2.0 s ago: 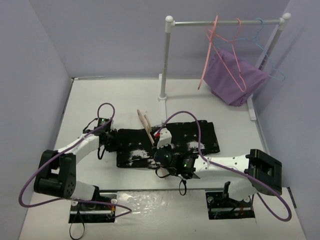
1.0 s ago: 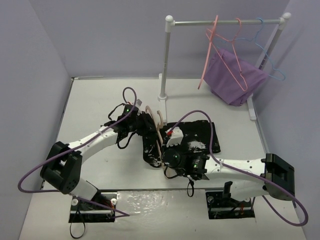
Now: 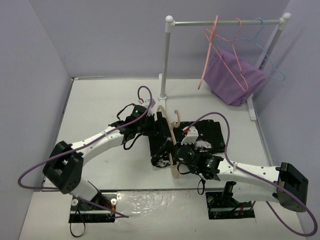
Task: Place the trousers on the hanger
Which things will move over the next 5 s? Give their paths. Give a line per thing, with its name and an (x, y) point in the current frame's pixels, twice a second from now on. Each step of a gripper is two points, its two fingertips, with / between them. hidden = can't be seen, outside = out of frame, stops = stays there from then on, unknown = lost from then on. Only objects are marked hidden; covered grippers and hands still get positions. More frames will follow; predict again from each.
beige hanger: (170, 140) (169, 140) (169, 140) (167, 140) (166, 140) (166, 140) (166, 140) (165, 140) (162, 144) (161, 145) (160, 144)
left gripper: (163, 122)/(163, 134) (167, 138)/(165, 147) (169, 143)/(165, 151) (154, 125)/(151, 140) (160, 119)/(155, 135) (167, 123)/(164, 136) (168, 126)/(166, 135) (166, 129)/(164, 133) (162, 131)/(160, 135) (160, 132)/(158, 136) (158, 132)/(157, 135)
right gripper: (174, 149)/(174, 145) (173, 148)/(172, 144) (172, 147)/(171, 143) (171, 148)/(170, 144) (170, 148)/(170, 144) (170, 148)/(169, 144) (170, 148)/(169, 143) (171, 145)/(168, 140) (178, 134)/(170, 127) (175, 127)/(166, 124) (164, 125)/(161, 121)

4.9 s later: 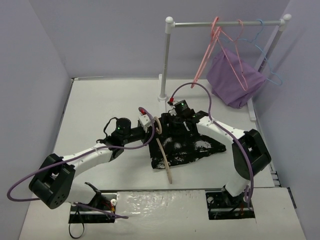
black and white trousers: (184, 142) (178, 138) (170, 132) (169, 130) (168, 128) (167, 122) (167, 122) (167, 121) (169, 114) (163, 116) (158, 119)
beige hanger: (161, 146) (156, 136) (151, 128) (148, 129) (148, 130) (147, 129) (143, 127) (142, 126) (143, 122) (140, 118) (136, 115)
thin pink wire hanger: (233, 56) (237, 56) (238, 56) stops
left gripper: (159, 134)/(158, 137) (154, 123)/(153, 127) (148, 116)/(148, 120) (145, 115)/(144, 119) (146, 116)/(145, 119) (145, 115)/(145, 119) (141, 111)/(142, 115) (139, 108)/(140, 113) (138, 107)/(139, 112) (136, 101)/(136, 106) (133, 95)/(133, 99)
right gripper: (166, 127)/(162, 123) (156, 118)/(154, 114) (149, 111)/(147, 107) (149, 109)/(148, 106) (152, 105)/(150, 101) (160, 101)/(159, 97) (177, 109)/(177, 105) (184, 111)/(184, 107) (183, 100)/(182, 96) (182, 107)/(182, 103) (181, 114)/(181, 110)

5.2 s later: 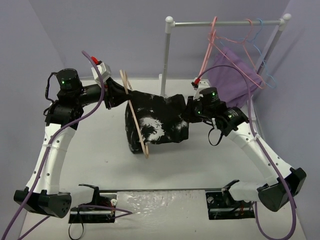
black and white trousers: (155, 119) (157, 115) (160, 110) (161, 109) (158, 111) (154, 115) (162, 113) (164, 112) (162, 113) (153, 117) (147, 123)
beige hanger: (135, 113) (137, 115) (139, 118) (140, 122) (138, 119) (134, 108) (140, 117) (142, 121) (140, 118) (136, 106) (147, 106)
left gripper: (132, 92)/(132, 97) (133, 96)/(134, 101) (134, 100)/(135, 105) (136, 104)/(137, 109) (135, 101)/(136, 105) (132, 89)/(133, 94) (135, 99)/(136, 104) (136, 104)/(137, 108) (135, 100)/(136, 104) (134, 87)/(135, 92) (146, 86)/(146, 91)
right gripper: (181, 116)/(181, 113) (176, 106)/(175, 102) (170, 96)/(170, 92) (167, 91)/(167, 87) (171, 99)/(171, 95) (179, 113)/(179, 109) (181, 94)/(181, 90) (181, 92)/(180, 88) (182, 98)/(182, 94) (181, 117)/(180, 113) (162, 125)/(161, 121)

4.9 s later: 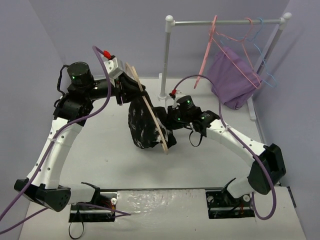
black and white trousers: (149, 123) (142, 123) (153, 123) (144, 122) (151, 116) (159, 123) (171, 126) (191, 122) (197, 108) (185, 95) (182, 85)
beige hanger: (146, 106) (149, 105) (149, 107) (150, 104) (155, 100) (160, 101) (171, 100) (191, 93) (201, 79) (191, 67) (185, 56)
thick pink plastic hanger: (206, 53) (206, 53) (206, 53) (206, 53) (206, 53) (206, 53) (207, 53) (209, 53) (213, 53) (212, 51) (208, 52)
left gripper: (145, 88)/(145, 92) (149, 82)/(151, 87) (146, 86)/(147, 91) (149, 83)/(151, 87) (152, 79)/(154, 83) (140, 80)/(156, 87) (120, 83)/(145, 100) (94, 92)/(124, 120) (88, 104)/(118, 129) (83, 112)/(114, 135) (78, 119)/(110, 141)
right gripper: (165, 125)/(163, 121) (156, 125)/(155, 121) (171, 125)/(166, 116) (188, 116)/(166, 108) (167, 115)/(158, 106) (170, 110)/(165, 104) (179, 104)/(176, 101) (197, 96)/(194, 93) (204, 83)/(201, 80) (196, 67)/(193, 65) (190, 56)/(187, 54)

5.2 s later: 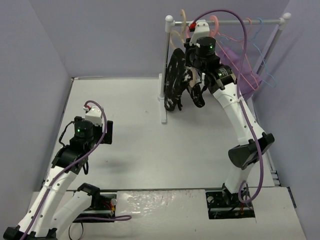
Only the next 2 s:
beige hanger: (183, 53) (180, 58) stops
left gripper: (77, 121)/(109, 143) (76, 122)/(109, 144) (71, 119)/(107, 139) (64, 127)/(101, 144) (65, 135)/(101, 151)
right gripper: (188, 53)/(185, 50) (185, 63)/(181, 57) (197, 88)/(190, 76) (234, 131)/(221, 125) (242, 146)/(230, 140)

